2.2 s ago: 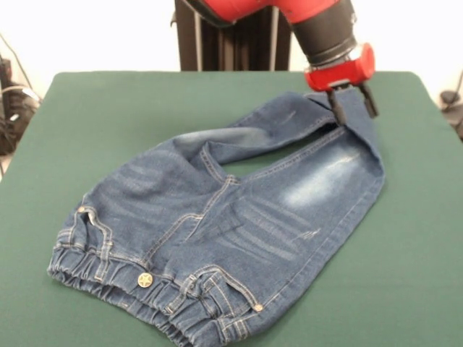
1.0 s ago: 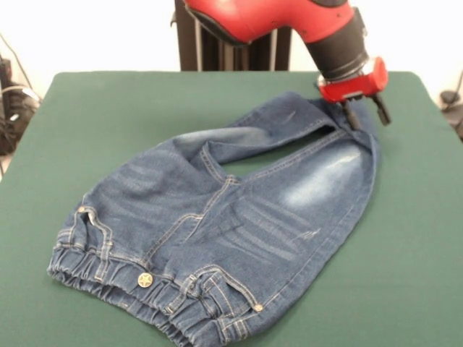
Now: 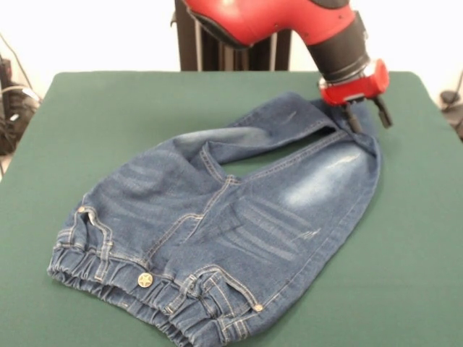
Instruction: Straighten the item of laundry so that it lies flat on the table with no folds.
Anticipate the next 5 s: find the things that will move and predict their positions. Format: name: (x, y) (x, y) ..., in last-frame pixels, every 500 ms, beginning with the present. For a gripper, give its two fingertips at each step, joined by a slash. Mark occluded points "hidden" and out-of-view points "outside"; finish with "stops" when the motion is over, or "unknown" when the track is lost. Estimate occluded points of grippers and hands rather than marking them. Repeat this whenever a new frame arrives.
gripper: (390, 127)/(368, 131) (381, 123)/(358, 127) (361, 119)/(336, 123) (361, 123)/(337, 126) (363, 127)/(340, 130) (364, 128)/(341, 131) (364, 128)/(340, 131) (362, 128)/(339, 131) (362, 127)/(339, 130) (354, 127)/(354, 127) (354, 127)/(354, 127)

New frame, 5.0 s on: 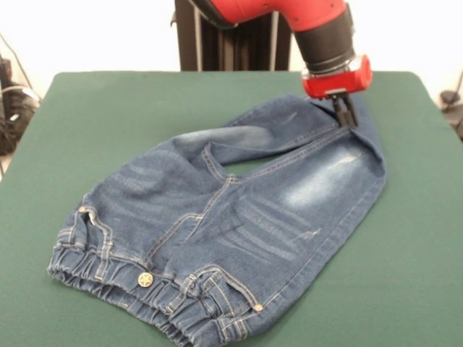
blue jeans: (224, 211) (229, 210) (233, 210) (234, 210) (236, 209) (242, 208) (250, 206) (255, 205) stops
gripper: (354, 127)/(354, 127) (372, 125)/(372, 125) (388, 126)/(388, 126) (387, 126)/(387, 126) (390, 127)/(390, 127) (402, 130)/(402, 130) (415, 132)/(415, 132) (422, 132)/(422, 132) (453, 127)/(425, 126) (447, 129)/(421, 129) (455, 135)/(428, 134)

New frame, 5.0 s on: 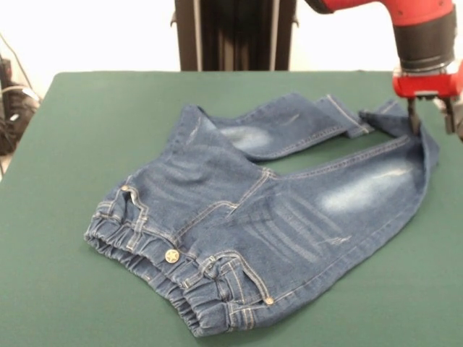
gripper: (454, 133)/(427, 133) (442, 141)/(442, 141) (443, 141)/(443, 141) (439, 149)/(439, 149) (458, 158)/(458, 158) (440, 169)/(440, 169) (412, 171)/(412, 171) (409, 167)/(409, 167) (421, 166)/(421, 166) (429, 163)/(429, 163) (427, 157)/(427, 157)

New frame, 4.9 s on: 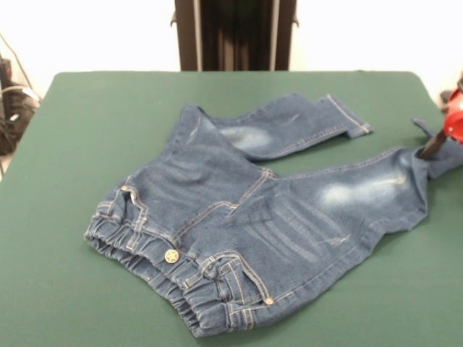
gripper: (426, 158)/(426, 158) (424, 158)/(424, 158) (426, 161)/(426, 161) (444, 159)/(444, 159) (455, 166)/(455, 166) (450, 171)/(450, 171) (449, 170)/(449, 170) (452, 161)/(452, 161) (450, 147)/(450, 147) (452, 147)/(452, 147) (455, 150)/(455, 150)

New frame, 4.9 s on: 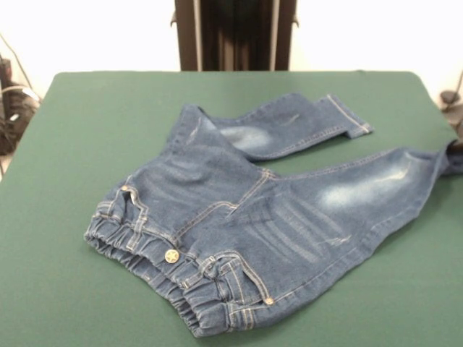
blue jeans: (261, 206) (261, 206) (261, 206) (261, 206) (262, 201) (264, 196) (265, 201) stops
gripper: (455, 150)/(455, 150) (460, 148)/(460, 148) (451, 148)/outside (450, 147)/outside outside outside outside outside outside outside outside

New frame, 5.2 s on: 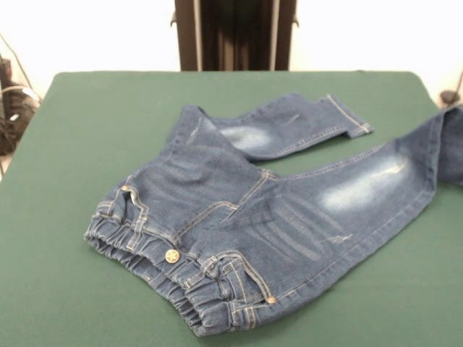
gripper: outside (448, 5)/(423, 0) (396, 24)/(370, 20) (343, 45)/(318, 41) (321, 75)/(297, 70) (313, 96)/(291, 90) (316, 101)/(294, 95) (322, 105)/(299, 99) (336, 113)/(313, 108) (346, 120)/(322, 115) (346, 129)/(322, 125)

